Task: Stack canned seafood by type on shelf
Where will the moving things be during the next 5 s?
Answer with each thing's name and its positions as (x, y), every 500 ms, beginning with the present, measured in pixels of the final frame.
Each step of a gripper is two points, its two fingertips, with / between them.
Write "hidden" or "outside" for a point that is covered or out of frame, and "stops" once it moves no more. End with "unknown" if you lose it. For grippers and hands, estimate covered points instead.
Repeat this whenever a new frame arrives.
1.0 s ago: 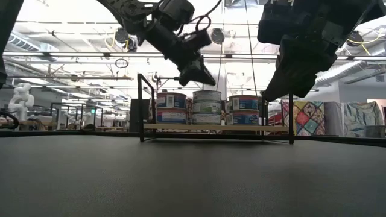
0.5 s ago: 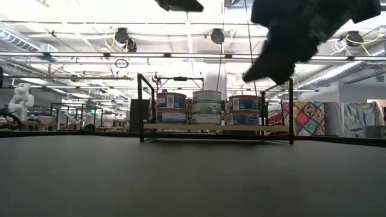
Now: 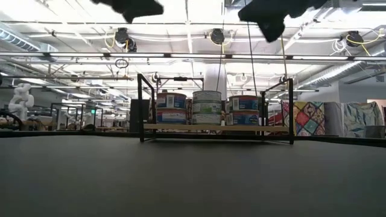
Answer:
left gripper: (163, 10)/(130, 22) (134, 33)/(102, 52) (118, 55)/(87, 77) (113, 60)/(82, 81) (106, 59)/(75, 81) (104, 60)/(72, 83) stops
right gripper: (239, 15)/(270, 42) (267, 38)/(298, 65) (289, 62)/(319, 93) (298, 70)/(325, 98) (302, 65)/(327, 94) (302, 65)/(326, 92) (302, 69)/(326, 94) stops

